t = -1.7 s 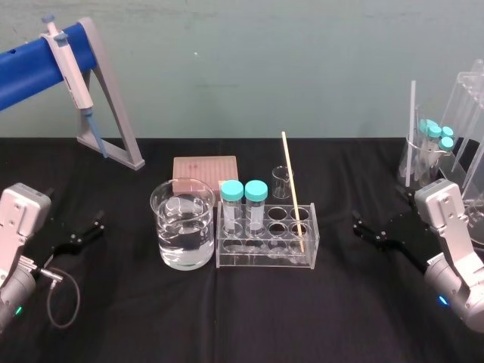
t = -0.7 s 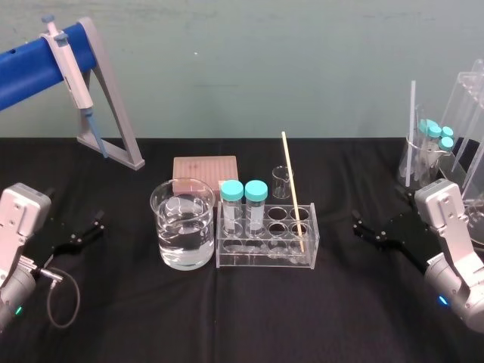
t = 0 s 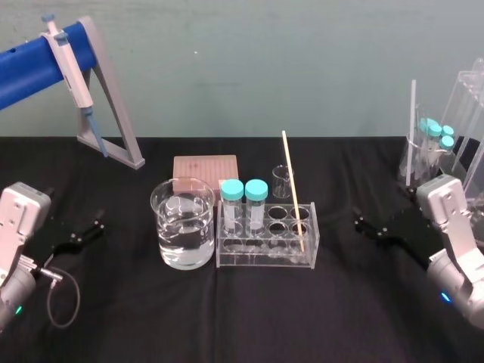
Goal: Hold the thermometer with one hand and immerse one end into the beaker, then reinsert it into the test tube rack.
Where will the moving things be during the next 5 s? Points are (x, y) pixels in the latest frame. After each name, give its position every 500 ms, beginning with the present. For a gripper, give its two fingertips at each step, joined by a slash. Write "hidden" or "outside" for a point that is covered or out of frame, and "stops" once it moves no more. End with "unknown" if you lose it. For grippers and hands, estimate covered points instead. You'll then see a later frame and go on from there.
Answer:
thin wooden stick (thermometer): (293, 192) (293, 192) (293, 192) (293, 192) (293, 192) (293, 192) (293, 192) (293, 192) (296, 191) (297, 188) (301, 168)
robot's right gripper: (353, 208)/(394, 186) (341, 191)/(379, 170) (316, 173)/(345, 159) (298, 170)/(325, 160) (278, 171)/(305, 162) (267, 172)/(295, 163) (266, 171)/(292, 163) (275, 171)/(288, 167) (283, 169)/(285, 169) (283, 168)/(285, 167) (287, 151)/(289, 150)

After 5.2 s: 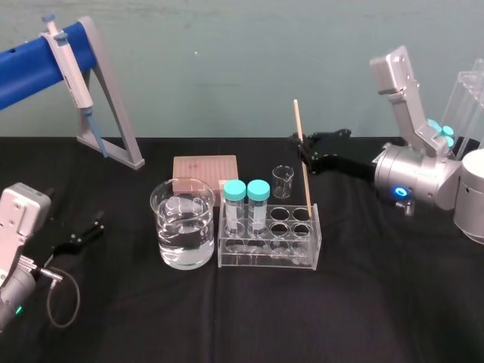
thin wooden stick (thermometer): (303, 159) (302, 116) (250, 92) (204, 109) (182, 139) (177, 160) (180, 168) stops
robot's right gripper: (288, 139)/(291, 137) (288, 93)/(290, 92) (234, 70)/(236, 68) (185, 89)/(187, 87) (166, 117)/(168, 115) (160, 141)/(162, 139) (166, 151)/(168, 149) stops

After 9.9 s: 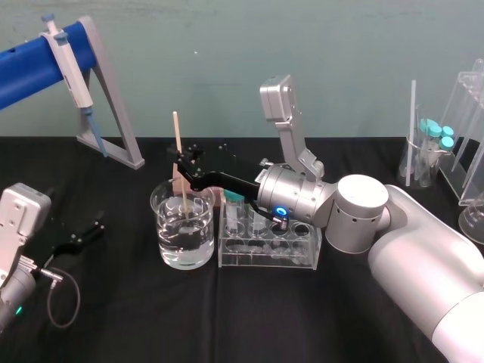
thin wooden stick (thermometer): (181, 169) (213, 132) (244, 95) (278, 74) (311, 112) (297, 140) (300, 148) (299, 159) (302, 169) (303, 177) (302, 181)
robot's right gripper: (166, 151)/(168, 149) (158, 127)/(160, 125) (189, 69)/(191, 68) (273, 42)/(275, 41) (296, 96)/(299, 94) (284, 122)/(287, 120) (287, 128)/(289, 127) (286, 139)/(288, 138) (291, 149)/(293, 148) (291, 156)/(293, 155) (290, 161)/(292, 160)

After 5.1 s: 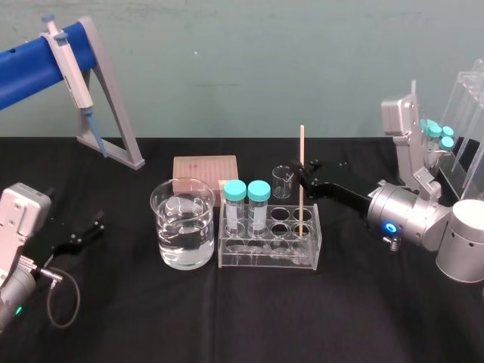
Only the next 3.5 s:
thin wooden stick (thermometer): (302, 181) (300, 183) (303, 179) (301, 187) (299, 192) stops
robot's right gripper: (290, 162)/(292, 161) (285, 165)/(291, 163) (276, 168)/(295, 158) (272, 170)/(302, 155) (300, 137)/(337, 120) (346, 141)/(389, 134) (330, 184)/(370, 178) (331, 181)/(370, 175)

